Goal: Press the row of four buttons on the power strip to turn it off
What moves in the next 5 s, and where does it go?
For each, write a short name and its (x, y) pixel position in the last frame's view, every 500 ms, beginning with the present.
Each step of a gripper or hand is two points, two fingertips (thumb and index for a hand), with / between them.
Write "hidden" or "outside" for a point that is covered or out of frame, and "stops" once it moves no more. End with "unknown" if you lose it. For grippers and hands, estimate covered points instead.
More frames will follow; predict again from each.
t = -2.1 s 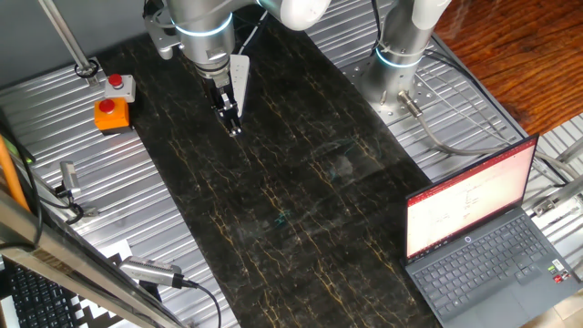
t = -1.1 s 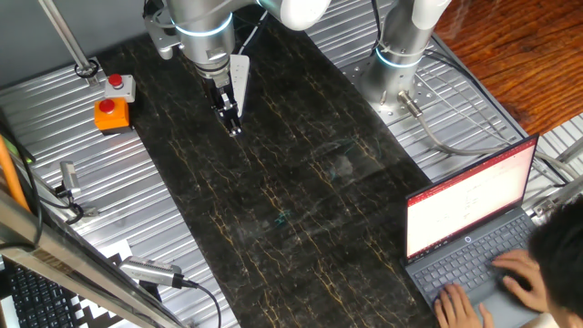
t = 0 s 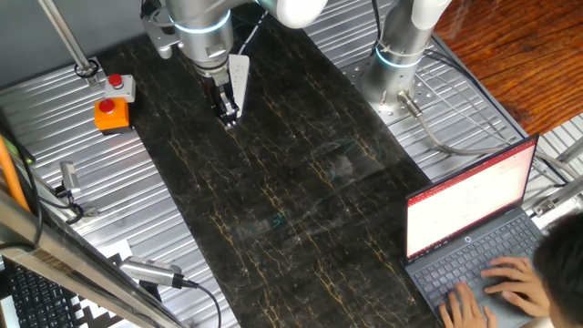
human hand on the left: (486, 307)/(464, 283) (486, 307)/(462, 282) (486, 306)/(457, 282) (486, 307)/(457, 280) (485, 306)/(456, 280) (484, 304)/(454, 280) (483, 303)/(452, 278) (483, 303)/(449, 276) (482, 303)/(446, 277) (483, 302)/(448, 277) (485, 303)/(452, 275)
human hand on the right: (503, 293)/(485, 290) (497, 287)/(480, 270) (500, 295)/(477, 279) (497, 292)/(478, 278) (494, 278)/(484, 252) (490, 280)/(477, 254) (487, 287)/(471, 260) (488, 286)/(475, 256) (486, 287)/(475, 258) (485, 288)/(473, 261) (488, 288)/(474, 268)
gripper: (230, 128)/(220, 113) (225, 121)/(225, 121) (225, 121)/(225, 121) (226, 120)/(226, 120) (232, 118)/(232, 118) (233, 118)/(233, 118) (233, 105)/(233, 105) (234, 89)/(234, 89) (236, 81)/(236, 81) stops

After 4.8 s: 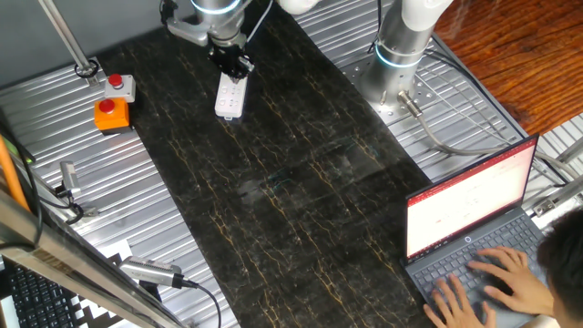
human hand on the right: (485, 289)/(468, 264) (494, 287)/(482, 275) (494, 289)/(481, 273) (489, 288)/(475, 264) (492, 287)/(477, 266) (494, 284)/(480, 267) (492, 284)/(478, 270) (493, 285)/(477, 270) (501, 287)/(486, 283) (497, 288)/(482, 275) (499, 286)/(485, 276)
gripper: (236, 81)/(236, 81) (235, 81)/(235, 81) (233, 76)/(233, 76) (226, 62)/(226, 62) (225, 56)/(218, 55) (228, 59)/(215, 58) (228, 63)/(215, 61) (228, 66)/(215, 64) (228, 67)/(215, 65) (226, 66)/(213, 65) (224, 70)/(211, 68)

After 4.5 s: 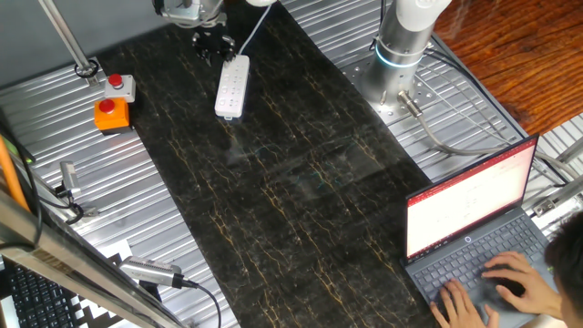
human hand on the right: (497, 288)/(482, 275) (499, 286)/(485, 276) (500, 284)/(487, 277) (508, 269)/(494, 255) outside outside outside outside outside outside outside
gripper: (226, 66)/(213, 65) (224, 70)/(211, 68) (225, 75)/(212, 73) (224, 78)/(212, 77) (225, 79)/(212, 77) (224, 78)/(211, 76) (222, 87)/(210, 85) (223, 89)/(210, 87) (221, 87)/(208, 85) (219, 94)/(206, 91) (220, 98)/(207, 96)

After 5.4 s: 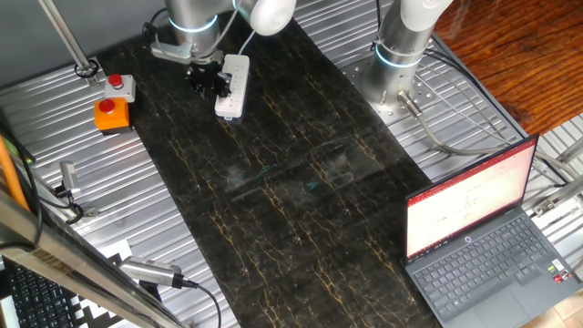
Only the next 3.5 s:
gripper: (220, 100)/(207, 98) (219, 100)/(206, 97) (221, 96)/(208, 92) (222, 97)/(221, 96) (228, 98)/(228, 98) (231, 96)/(231, 96) (233, 95)/(233, 95) (234, 91)/(234, 91)

